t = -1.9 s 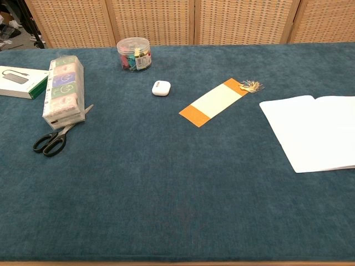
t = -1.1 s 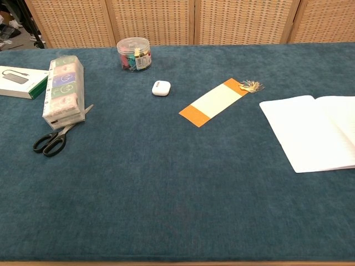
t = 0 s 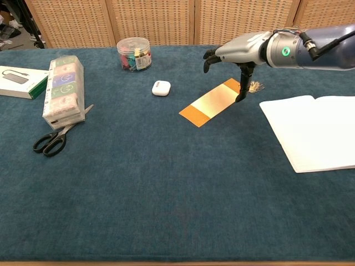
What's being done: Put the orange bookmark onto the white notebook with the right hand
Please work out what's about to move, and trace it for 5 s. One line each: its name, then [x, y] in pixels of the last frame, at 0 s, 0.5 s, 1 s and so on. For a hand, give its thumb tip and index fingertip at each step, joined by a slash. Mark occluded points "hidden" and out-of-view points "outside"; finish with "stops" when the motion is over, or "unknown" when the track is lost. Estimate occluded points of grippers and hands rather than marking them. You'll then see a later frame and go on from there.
orange bookmark with tassel: [215, 102] [215, 102] [219, 103] [224, 97] [260, 82] [327, 77] [354, 97] [354, 110] [354, 115] [354, 119] [354, 121]
right robot hand: [236, 101]/[205, 72] [233, 110]/[206, 86] [231, 112]/[211, 92] [233, 107]/[215, 88] [271, 90]/[248, 74] [335, 83]/[309, 72] [354, 100]/[334, 92] [354, 114]/[334, 107] [354, 119]/[348, 110] [354, 124]/[346, 116] [354, 129]/[337, 121]

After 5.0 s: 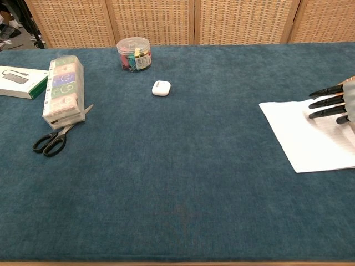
orange bookmark with tassel: [354, 121] [354, 123] [354, 127] [354, 127] [354, 127] [354, 127] [354, 127] [354, 127] [354, 128] [348, 128] [352, 129]
right robot hand: [354, 129]/[337, 121] [354, 127]/[328, 119] [354, 119]/[313, 92] outside [354, 112]/[348, 72] [354, 125]/[334, 89] [354, 130]/[343, 96] [354, 135]/[345, 103] [354, 141]/[340, 110] [354, 142]/[330, 111] [354, 143]/[328, 113]

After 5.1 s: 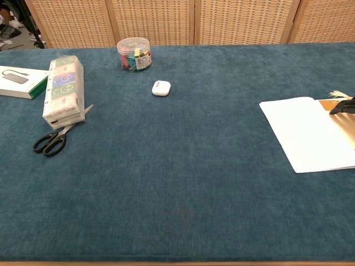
right robot hand: [354, 144]/[329, 114] [354, 147]/[332, 116] [354, 147]/[331, 116] [354, 144]/[328, 113] [354, 142]/[327, 111] [354, 143]/[327, 112] [354, 144]/[327, 113] [354, 143]/[325, 112] [354, 124]/[323, 91] [354, 105]/[322, 68] outside

